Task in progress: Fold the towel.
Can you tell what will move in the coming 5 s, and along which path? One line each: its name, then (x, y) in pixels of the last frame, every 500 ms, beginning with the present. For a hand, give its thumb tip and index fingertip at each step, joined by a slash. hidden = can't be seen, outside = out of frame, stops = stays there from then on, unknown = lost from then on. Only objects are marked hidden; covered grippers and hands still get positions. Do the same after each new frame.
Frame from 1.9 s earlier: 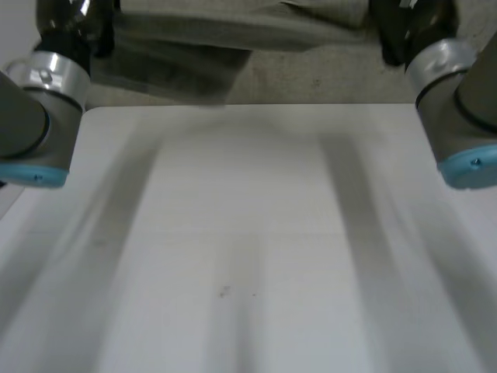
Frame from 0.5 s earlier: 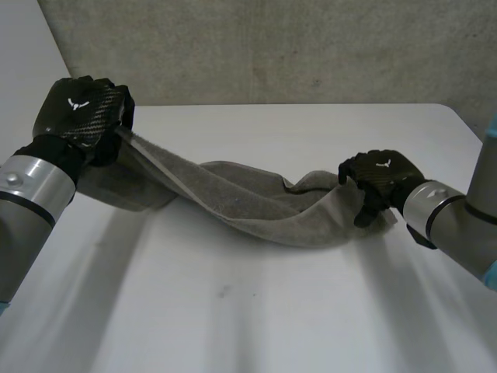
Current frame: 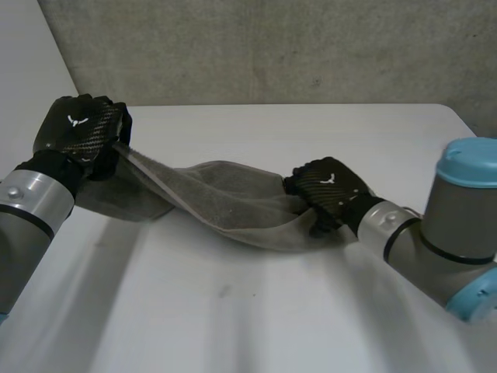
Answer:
gray towel: (225, 202) (223, 196) (221, 190) (227, 141) (233, 92) (239, 83) (245, 136) (250, 178) (253, 177) (255, 176) (270, 199)
left robot hand: (114, 155)/(124, 141) (107, 156)/(117, 141) (99, 157)/(109, 141) (91, 103)/(99, 88) (83, 48)/(88, 34) (86, 51)/(91, 35) (107, 139)/(116, 119) (124, 210)/(135, 188) (126, 210)/(136, 193) (127, 211)/(136, 198) (103, 172)/(114, 158)
right robot hand: (313, 232)/(289, 191) (332, 215)/(315, 185) (351, 198)/(340, 179) (377, 126)/(369, 110) (404, 55)/(397, 41) (413, 50)/(408, 38) (397, 144)/(393, 132) (386, 218)/(382, 205) (391, 210)/(387, 197) (397, 201)/(392, 188) (421, 173)/(407, 157)

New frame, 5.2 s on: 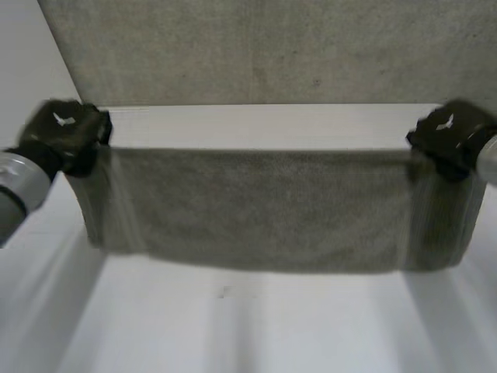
gray towel: (276, 208) (265, 206) (254, 204) (251, 201) (254, 197) (255, 200) (255, 204) (290, 208) (349, 215) (318, 216) (292, 216)
left robot hand: (94, 157)/(106, 141) (100, 193)/(112, 176) (106, 228)/(118, 211) (116, 217)/(127, 200) (129, 174)/(138, 158) (131, 163)/(150, 126) (132, 182)/(153, 117) (136, 195)/(152, 124) (137, 200)/(154, 130) (160, 194)/(181, 121) (192, 198)/(216, 126)
right robot hand: (431, 162)/(413, 145) (408, 192)/(391, 176) (386, 223)/(369, 207) (373, 216)/(359, 202) (367, 185)/(356, 171) (374, 163)/(359, 126) (390, 210)/(375, 158) outside outside outside (312, 209)/(290, 149)

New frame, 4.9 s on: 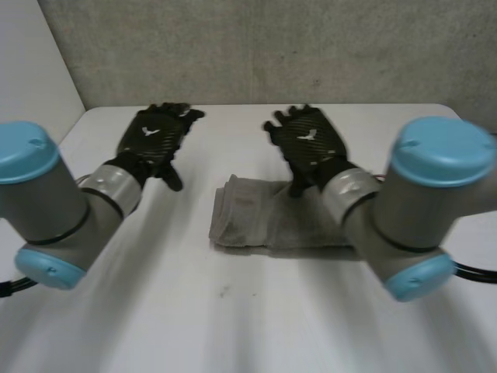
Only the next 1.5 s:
gray towel: (292, 216) (287, 215) (268, 214) (265, 217)
left robot hand: (179, 188)/(203, 114) (222, 226)/(249, 160) (195, 221)/(219, 148) (218, 204)/(238, 132)
right robot hand: (294, 194)/(267, 126) (348, 240)/(338, 207) (279, 190)/(264, 158) (300, 204)/(281, 137)

